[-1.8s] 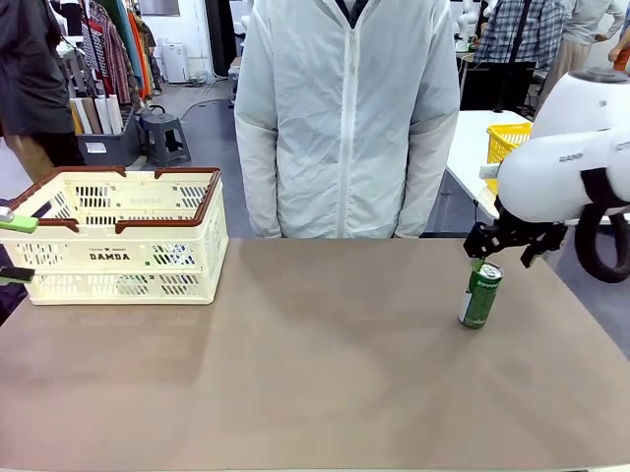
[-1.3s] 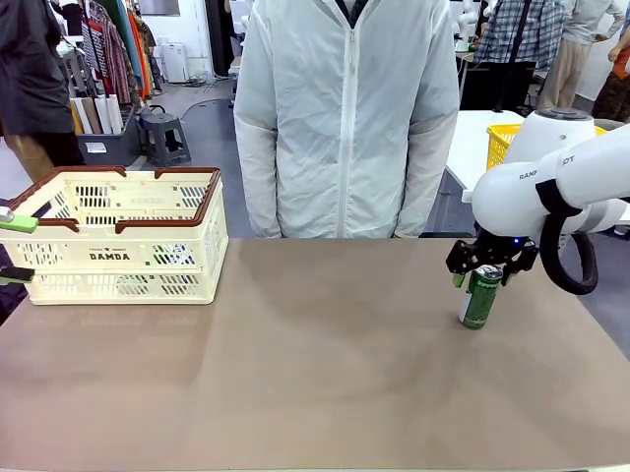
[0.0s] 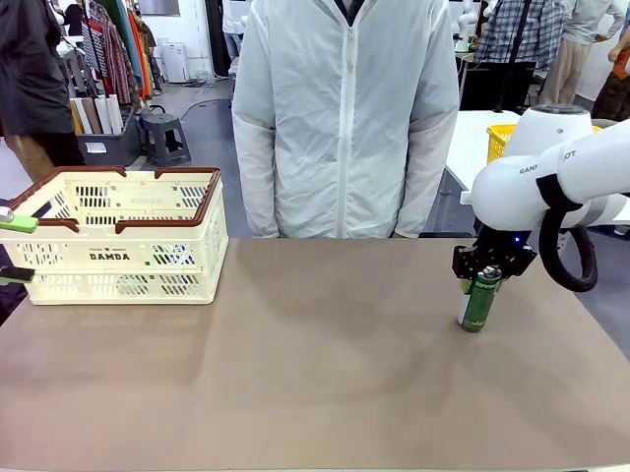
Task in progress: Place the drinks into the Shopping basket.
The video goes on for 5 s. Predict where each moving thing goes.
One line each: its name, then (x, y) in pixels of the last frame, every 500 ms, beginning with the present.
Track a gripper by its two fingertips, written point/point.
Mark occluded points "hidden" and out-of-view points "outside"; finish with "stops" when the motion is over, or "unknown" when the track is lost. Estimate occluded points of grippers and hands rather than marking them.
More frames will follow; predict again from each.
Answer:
green drink can: (479, 299) (440, 260) (377, 261) (297, 290) (266, 305) (267, 311) stops
robot's right gripper: (492, 290)/(464, 290) (482, 245)/(451, 248) (361, 246)/(333, 255) (286, 281)/(260, 295) (271, 288)/(247, 300) (276, 301)/(252, 313) (283, 287)/(246, 306) (323, 223)/(281, 232) (510, 228)/(477, 203) (601, 271)/(591, 228) (595, 263)/(584, 220)

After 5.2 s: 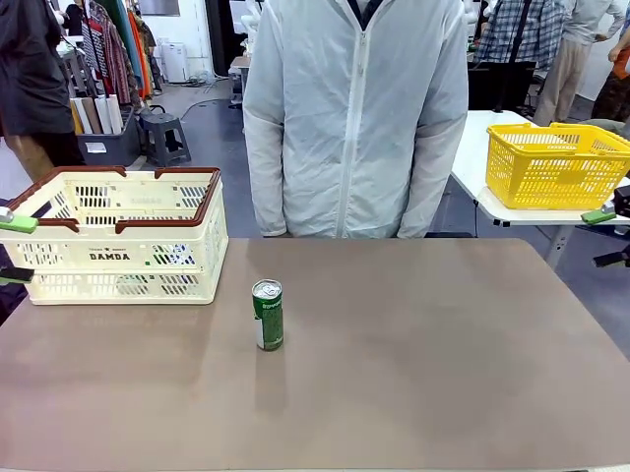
green drink can: (268, 315) (268, 315) (268, 315) (268, 315) (268, 315) (266, 315) (264, 313) (231, 263) (113, 161) (46, 148) (45, 160)
robot's left gripper: (37, 228)/(34, 273) (207, 193)/(157, 220) (276, 244)/(223, 245) (300, 284)/(250, 283) (292, 295)/(244, 297) (292, 305)/(248, 306) (278, 307)/(249, 307) (274, 266)/(244, 266) (121, 131)/(87, 133) (50, 144)/(18, 150) (52, 146)/(21, 152)

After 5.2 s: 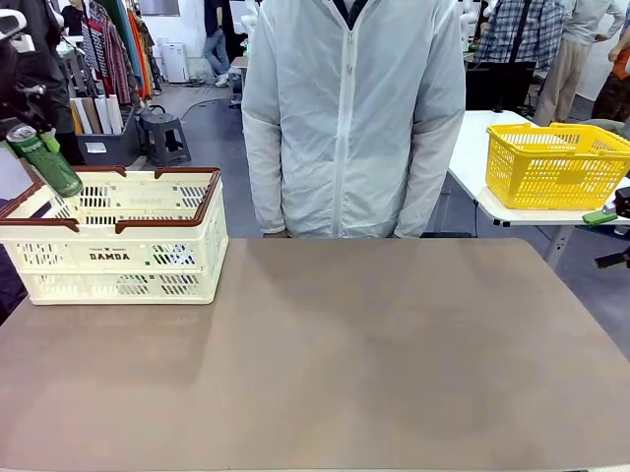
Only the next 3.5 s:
green drink can: (44, 161) (75, 201) (102, 234) (107, 242) (110, 247) stops
robot's left gripper: (56, 152)/(25, 156) (100, 192)/(73, 190) (110, 226)/(86, 225) (116, 227)/(86, 225) (107, 189)/(67, 189) (75, 107)/(52, 134) outside/(13, 190) (4, 139)/(18, 189)

